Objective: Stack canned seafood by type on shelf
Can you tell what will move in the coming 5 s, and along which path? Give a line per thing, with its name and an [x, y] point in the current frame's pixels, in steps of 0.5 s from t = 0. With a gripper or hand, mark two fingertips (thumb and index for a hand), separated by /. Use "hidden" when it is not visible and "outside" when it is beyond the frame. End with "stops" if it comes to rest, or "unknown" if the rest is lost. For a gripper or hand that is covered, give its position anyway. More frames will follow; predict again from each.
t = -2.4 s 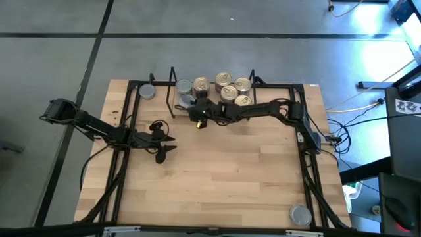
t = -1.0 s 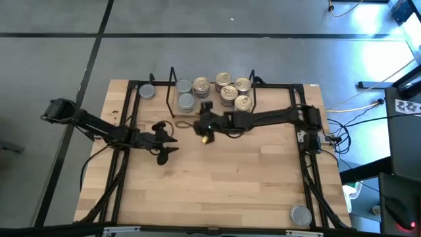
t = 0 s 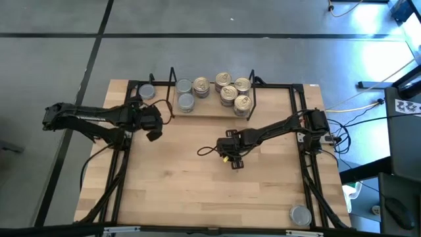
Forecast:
robot's left gripper: [151, 114]/[155, 119] [149, 113]/[149, 114] [149, 105]/[149, 106] [148, 98]/[148, 98] [149, 92]/[149, 92] [145, 92]/[145, 92] [146, 90]/[146, 90] [146, 90]/[146, 90] [147, 93]/[147, 93] [146, 99]/[146, 99] [155, 109]/[155, 109]

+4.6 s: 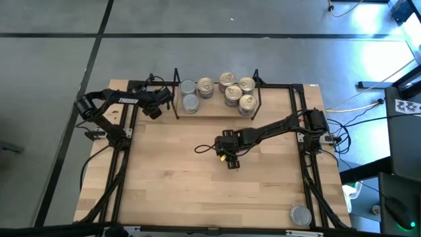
robot's left gripper: [146, 100]/[146, 100] [157, 110]/[157, 110] [163, 117]/[163, 117] [161, 115]/[161, 115] [160, 129]/[160, 129] [180, 148]/[180, 148] [202, 157]/[202, 157] [198, 153]/[198, 153] [198, 152]/[198, 152] [194, 145]/[194, 145] [192, 142]/[192, 142]
robot's right gripper: [225, 158]/[223, 151] [225, 158]/[223, 151] [225, 158]/[223, 151] [224, 158]/[223, 151] [224, 158]/[223, 151] [224, 158]/[223, 151] [229, 161]/[227, 154] [214, 171]/[211, 163] [206, 171]/[203, 159] [204, 164]/[200, 151] [202, 158]/[198, 147]

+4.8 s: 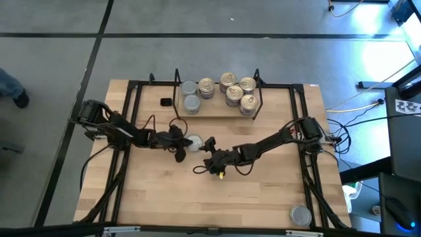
short silver can: [193, 144] [194, 146] [195, 145] [196, 144] [199, 143] [198, 143] [205, 138] [211, 130] [208, 109] stops
robot's left gripper: [192, 142]/[192, 143] [195, 145]/[195, 145] [195, 140]/[195, 148] [196, 139]/[196, 147] [197, 138]/[198, 145] [197, 138]/[198, 145] [197, 141]/[197, 149] [187, 144]/[189, 152] stops
robot's right gripper: [203, 160]/[199, 149] [202, 159]/[199, 148] [202, 160]/[198, 149] [202, 158]/[198, 146] [205, 151]/[200, 141] [202, 148]/[199, 141] [208, 154]/[206, 150] [214, 134]/[214, 129] [210, 114]/[211, 109] [210, 110]/[211, 104] [208, 116]/[210, 106]

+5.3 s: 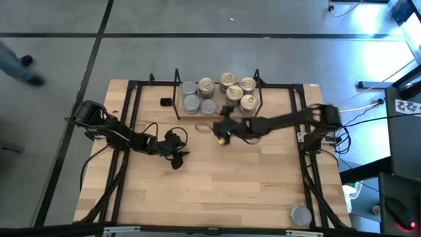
short silver can: [301, 215] [301, 215] hidden hidden hidden hidden [226, 162] [224, 160] [221, 158] stops
robot's left gripper: [187, 145]/[190, 152] [196, 148]/[198, 157] [203, 149]/[203, 159] [201, 158]/[201, 168] [200, 166]/[200, 175] [202, 167]/[202, 176] [202, 165]/[203, 174] [206, 168]/[206, 177] [215, 164]/[214, 175] stops
robot's right gripper: [214, 126]/[215, 113] [256, 180]/[257, 168] [286, 211]/[288, 206] [300, 220]/[300, 220] [264, 199]/[264, 198] [239, 174]/[239, 174] [218, 162]/[219, 162] [224, 164]/[224, 164] [236, 171]/[236, 171] [231, 174]/[232, 168] [230, 180]/[231, 163]

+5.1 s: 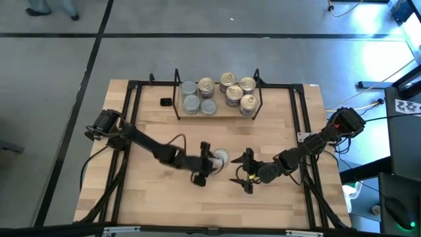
short silver can: [220, 158] [220, 156] [223, 156] [225, 155] [225, 155] [226, 154] [224, 151] [217, 129] [210, 108] stops
human hand: outside outside [28, 6]/[33, 9] [38, 2]/[44, 4] outside outside outside outside outside outside outside
robot's left gripper: [220, 159]/[218, 168] [222, 154]/[222, 161] [223, 153]/[222, 158] [225, 151]/[224, 156] [225, 151]/[224, 156] [226, 151]/[225, 155] [211, 142]/[211, 147] [188, 137]/[188, 142] stops
robot's right gripper: [229, 180]/[231, 163] [229, 178]/[231, 161] [228, 176]/[229, 160] [227, 166]/[227, 152] [228, 161]/[227, 148] [227, 159]/[227, 153] [227, 156]/[227, 151] [214, 122]/[216, 116] [210, 105]/[211, 99] [210, 109]/[212, 99] [209, 111]/[213, 99]

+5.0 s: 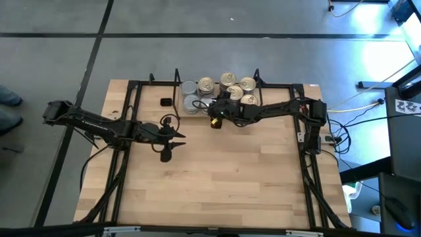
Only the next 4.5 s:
gold pull-tab can: [234, 94] [234, 94] [234, 94] hidden [233, 97] [231, 101] [228, 104] stops
robot's left gripper: [186, 137]/[186, 143] [186, 137]/[186, 143] [186, 137]/[186, 143] [186, 137]/[186, 143] [186, 137]/[186, 143] [186, 137]/[186, 143] [186, 137]/[186, 143] [187, 136]/[187, 142] [185, 139]/[185, 141] [176, 138]/[176, 138]
robot's right gripper: [209, 111]/[213, 99] [210, 111]/[214, 100] [210, 110]/[215, 99] [232, 96]/[236, 90] [234, 93]/[235, 91] [227, 102]/[228, 100] [226, 104]/[227, 102] [226, 114]/[227, 112] [229, 127]/[229, 125] [242, 127]/[243, 125]

